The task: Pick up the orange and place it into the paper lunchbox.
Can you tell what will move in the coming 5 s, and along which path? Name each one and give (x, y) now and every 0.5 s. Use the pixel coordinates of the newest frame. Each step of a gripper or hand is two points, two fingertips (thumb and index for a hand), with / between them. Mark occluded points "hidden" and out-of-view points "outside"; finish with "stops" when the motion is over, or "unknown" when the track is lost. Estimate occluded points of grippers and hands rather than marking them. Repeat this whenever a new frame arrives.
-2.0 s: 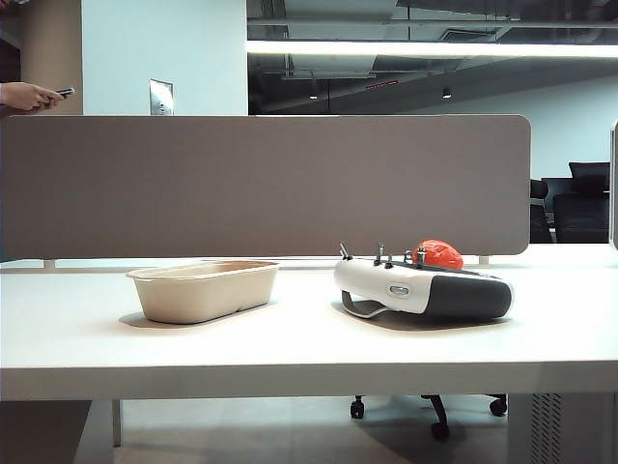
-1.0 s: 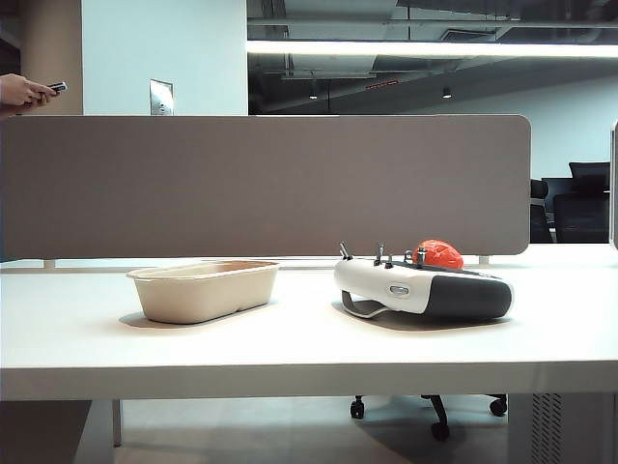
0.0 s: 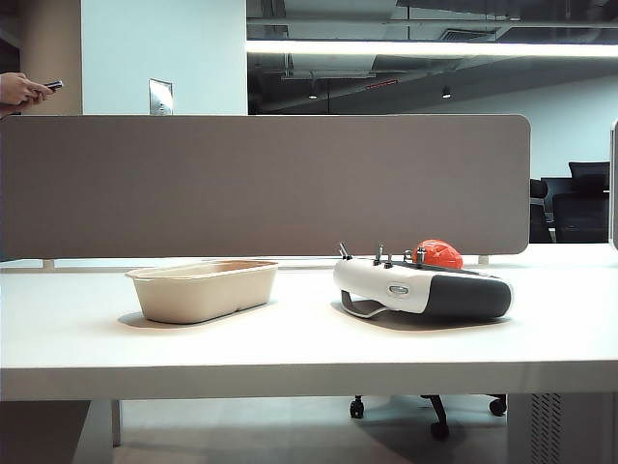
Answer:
hand on the left: (41, 85)/(52, 92) (43, 85)/(54, 92) (43, 85)/(54, 92) (42, 84)/(54, 91) (40, 83)/(50, 90) (40, 83)/(50, 90) (40, 83)/(50, 90) (40, 83)/(50, 90) (39, 83)/(49, 90) (36, 82)/(46, 88) (30, 81)/(40, 87)
robot's left gripper: outside outside outside outside outside (76, 50)/(76, 50) stops
robot's right gripper: outside outside outside (511, 5)/(512, 5) (486, 69)/(487, 69) (465, 138)/(466, 138) (448, 165)/(461, 166) (406, 183)/(450, 186) (395, 227)/(440, 227) (398, 250)/(444, 250) (403, 266)/(450, 265)

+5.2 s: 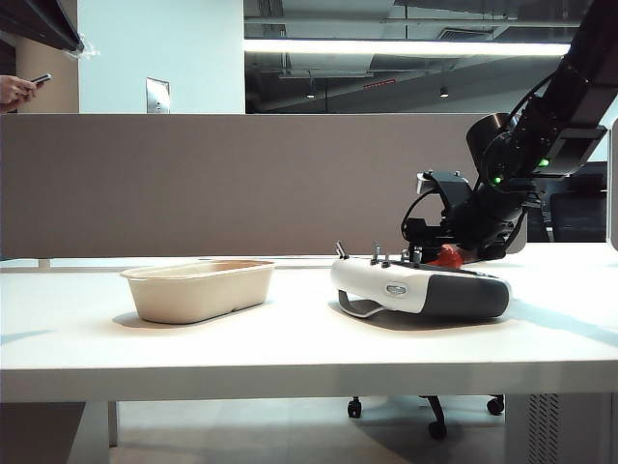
orange: (436, 264) (427, 225) (392, 149) (292, 149) (229, 173) (202, 222) (194, 244) (191, 259) (191, 271) (190, 277) (181, 278)
robot's left gripper: (77, 49)/(77, 49) (84, 50)/(84, 50) (64, 35)/(64, 35) (64, 34)/(64, 34) (64, 35)/(64, 35) (64, 35)/(64, 35) (64, 34)/(64, 34) (64, 34)/(64, 34) (64, 35)/(64, 35) (64, 35)/(64, 35) (59, 42)/(59, 42)
robot's right gripper: (407, 266)/(446, 265) (408, 237)/(447, 236) (367, 148)/(404, 150) (236, 126)/(277, 134) (203, 167)/(246, 174) (172, 215)/(219, 219) (157, 244)/(206, 246) (158, 264)/(207, 265) (154, 265)/(208, 266) (151, 263)/(211, 264) (164, 188)/(215, 196)

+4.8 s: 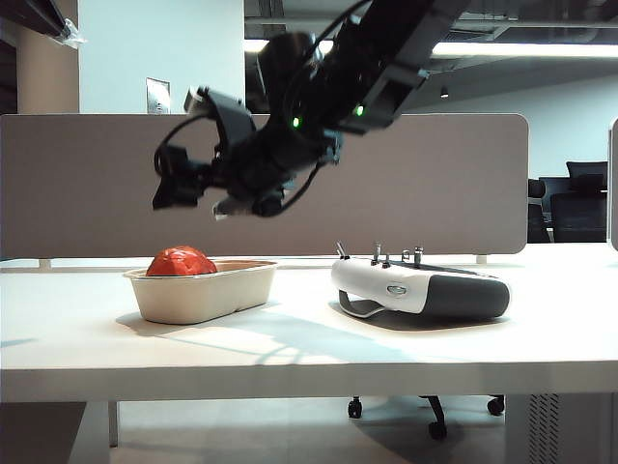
robot's left gripper: (63, 36)/(63, 36) (54, 50)/(54, 50) (50, 32)/(50, 32) (40, 9)/(40, 9) outside outside outside outside outside outside outside
robot's right gripper: (153, 203)/(213, 210) (184, 175)/(210, 180) (256, 140)/(257, 140) (301, 63)/(302, 63) outside (615, 5)/(616, 5) outside stops

